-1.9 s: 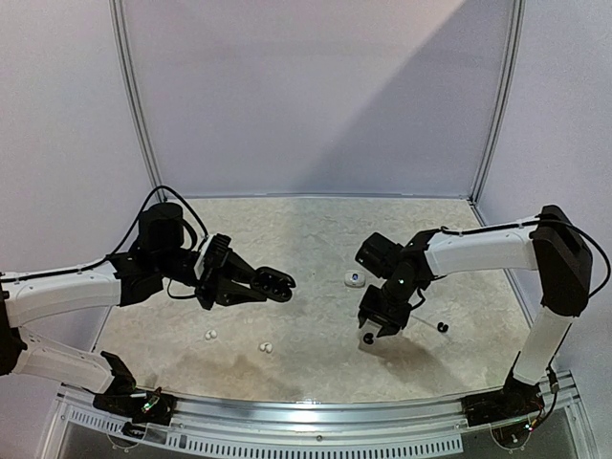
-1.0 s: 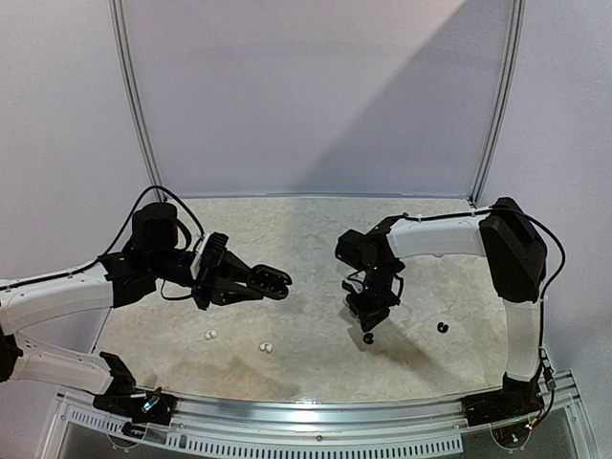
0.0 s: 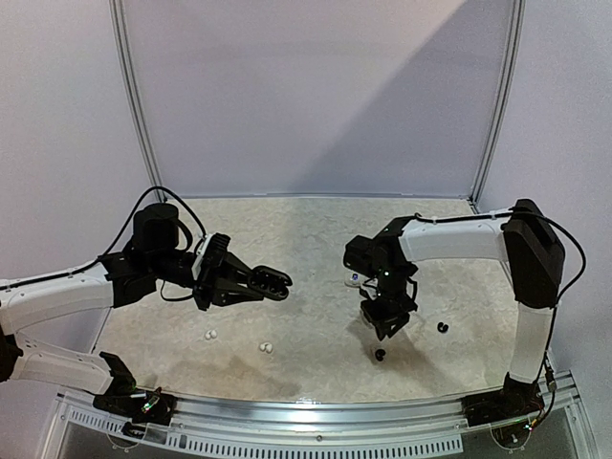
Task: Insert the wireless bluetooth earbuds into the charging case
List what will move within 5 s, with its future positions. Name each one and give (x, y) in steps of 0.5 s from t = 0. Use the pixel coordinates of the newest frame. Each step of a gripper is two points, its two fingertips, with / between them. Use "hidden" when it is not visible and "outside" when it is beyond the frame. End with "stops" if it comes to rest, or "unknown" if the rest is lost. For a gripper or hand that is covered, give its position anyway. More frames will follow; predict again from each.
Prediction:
black charging case: (270, 283) (270, 281) (267, 285) (267, 285) (267, 285) (267, 285) (267, 284) (268, 282) (273, 261) (274, 250) (274, 249)
black earbud: (380, 355) (377, 355) (377, 355) (377, 355) (377, 355) (379, 356) (376, 352) (369, 344) (340, 235) (294, 229) (284, 246)
robot's left gripper: (266, 283)/(262, 295) (266, 281)/(262, 294) (262, 285)/(259, 297) (262, 284)/(259, 297) (262, 284)/(259, 296) (262, 284)/(259, 296) (262, 284)/(259, 296) (263, 283)/(259, 295) (268, 263)/(267, 274) (270, 253)/(270, 264) (271, 252)/(270, 264)
robot's right gripper: (380, 339)/(388, 336) (362, 320)/(364, 312) (365, 345)/(360, 338) (372, 354)/(367, 348) (375, 355)/(368, 348) (378, 355)/(373, 350) (386, 361)/(383, 358) (373, 347)/(371, 343) (340, 236)/(341, 232) (293, 230)/(295, 226) (285, 248)/(287, 244)

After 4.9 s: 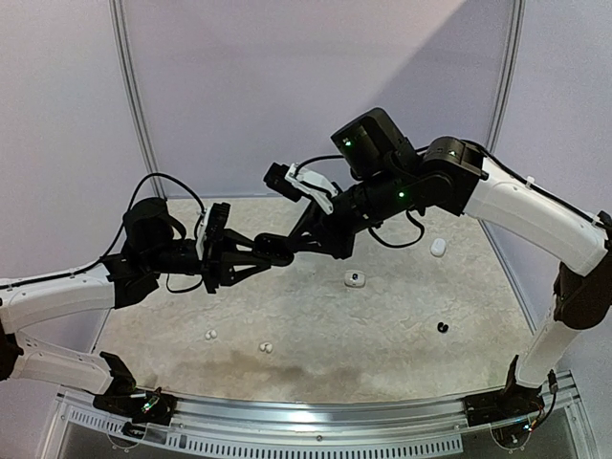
black earbud: (285, 245) (281, 249) (281, 250) (280, 251) (280, 251) (282, 256) (283, 251) (283, 253) (283, 256) (283, 258) (283, 261)
robot's right gripper: (287, 248)/(289, 243) (283, 252)/(285, 248) (285, 253)/(287, 245) (285, 259)/(288, 244) (284, 256)/(288, 237) (284, 237)/(286, 227) (285, 231)/(288, 220) (284, 246)/(286, 234) (282, 254)/(282, 246) (286, 254)/(286, 252) (285, 260)/(285, 259)

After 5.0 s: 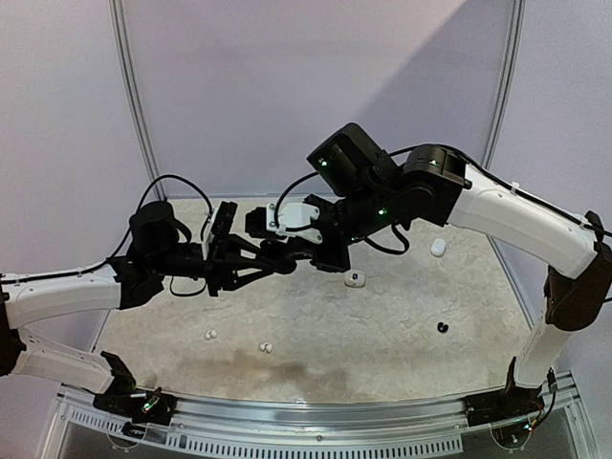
black charging case: (277, 256) (277, 258) (278, 258) (277, 253) (276, 249) (275, 246) (274, 245) (275, 247) (275, 249) (275, 247) (273, 239)
robot's left gripper: (274, 258)/(273, 268) (274, 260)/(273, 271) (274, 260)/(273, 271) (273, 256)/(273, 266) (272, 251)/(272, 262) (272, 247)/(272, 258) (272, 247)/(273, 256) (272, 250)/(273, 260) (272, 250)/(273, 259) (272, 248)/(273, 257) (270, 242)/(272, 252)
robot's right gripper: (285, 260)/(285, 259) (285, 260)/(285, 260) (288, 248)/(288, 248) (273, 241)/(273, 241) (269, 236)/(269, 236) (266, 240)/(266, 240) (264, 243)/(264, 243) (265, 252)/(266, 246) (267, 254)/(268, 247) (267, 256)/(268, 248) (270, 264)/(272, 253)

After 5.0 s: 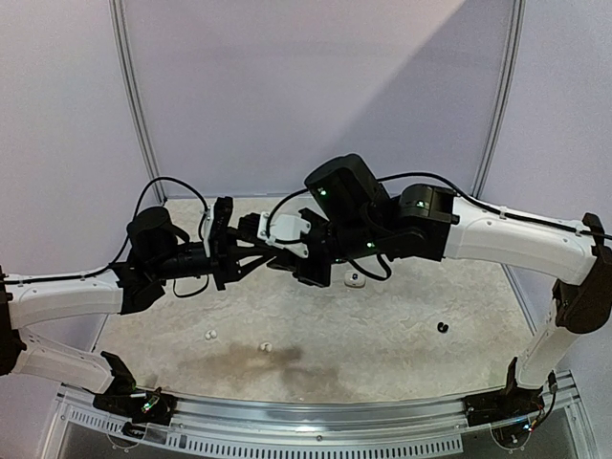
black charging case: (273, 239) (275, 248) (277, 260) (278, 273) (278, 273) (278, 274) (278, 274) (277, 274) (276, 279) (274, 307) (268, 329)
black earbud: hidden hidden (283, 265) (284, 279) (284, 279) (284, 280) (284, 280) (283, 280) (282, 285) (279, 314) (272, 337)
black earbud: (443, 327) (443, 327) (443, 327) (443, 327) (443, 327) (443, 327) (441, 327) (422, 329) (378, 327) (366, 330) (362, 331)
robot's left gripper: (270, 242)/(272, 252) (271, 243)/(272, 253) (272, 266)/(270, 279) (275, 274)/(272, 287) (275, 273)/(272, 286) (275, 275)/(272, 288) (275, 275)/(272, 288) (275, 276)/(272, 288) (273, 275)/(270, 288) (271, 305)/(265, 318) (267, 329)/(259, 341)
robot's right gripper: (270, 265)/(271, 254) (301, 210)/(308, 197) (374, 208)/(389, 204) (439, 295)/(456, 293) (437, 321)/(457, 319) (435, 324)/(453, 324) (435, 325)/(447, 325) (422, 327)/(432, 328) (365, 327)/(374, 324) (355, 332)/(363, 326) (352, 329)/(358, 321)

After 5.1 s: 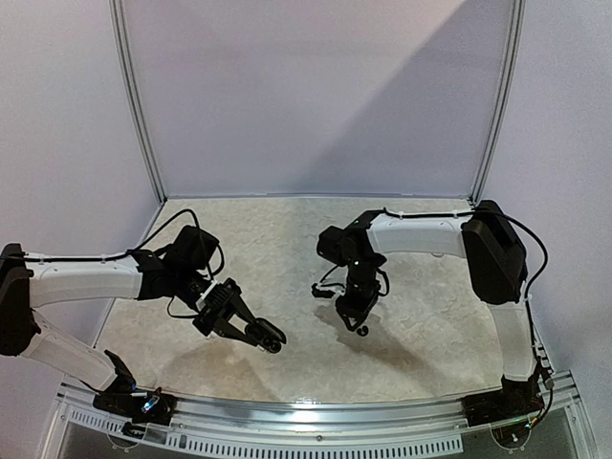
black charging case: (266, 335) (262, 338) (261, 336) (261, 335) (261, 335) (261, 335) (261, 334) (260, 333) (260, 333) (260, 333) (273, 309)
black earbud: (270, 343) (266, 346) (265, 344) (265, 343) (265, 343) (265, 343) (265, 343) (264, 341) (264, 341) (264, 341) (277, 317)
black earbud: (362, 331) (362, 331) (364, 331) (368, 334) (376, 339) (376, 347) (375, 348) (374, 348) (372, 348) (374, 349) (324, 300)
robot's left gripper: (265, 332)/(257, 343) (261, 334)/(253, 345) (260, 330)/(252, 342) (260, 330)/(252, 342) (260, 330)/(252, 341) (260, 330)/(252, 341) (260, 330)/(252, 341) (259, 328)/(251, 340) (259, 328)/(251, 340) (259, 328)/(252, 339) (272, 301)/(267, 312)
robot's right gripper: (351, 330)/(357, 321) (343, 324)/(348, 318) (351, 324)/(355, 322) (361, 331)/(364, 329) (368, 339)/(371, 337) (362, 357)/(368, 352) (359, 328)/(367, 324) (376, 345)/(384, 341) (369, 348)/(374, 345) (373, 345)/(376, 344) (322, 255)/(324, 254)

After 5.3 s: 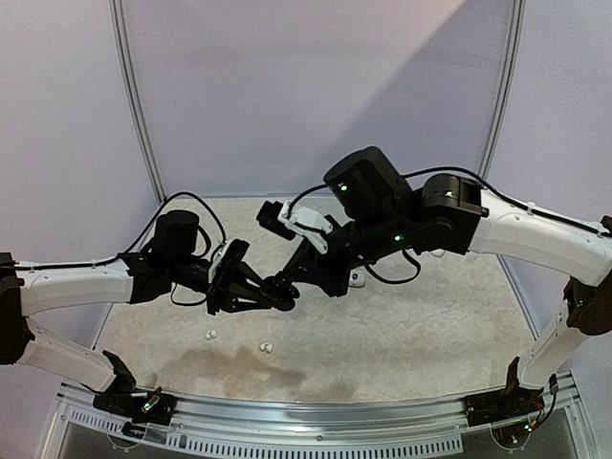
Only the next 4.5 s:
black charging case: (279, 293) (279, 291) (279, 288) (279, 286) (278, 281) (277, 275) (280, 253) (285, 263) (285, 269) (284, 269)
robot's left gripper: (274, 293)/(271, 304) (275, 290)/(272, 300) (275, 288)/(272, 298) (275, 285)/(272, 295) (275, 285)/(273, 295) (275, 273)/(276, 280) (275, 253)/(279, 257) (280, 264)/(287, 263) (271, 271)/(288, 262) (245, 269)/(275, 260)
robot's right gripper: (284, 278)/(284, 276) (289, 295)/(289, 293) (288, 291)/(289, 288) (291, 295)/(293, 282) (299, 238)/(309, 220) (286, 262)/(301, 253) (372, 227)/(394, 224) (424, 229)/(452, 232) (422, 245)/(448, 248) (427, 248)/(447, 253)

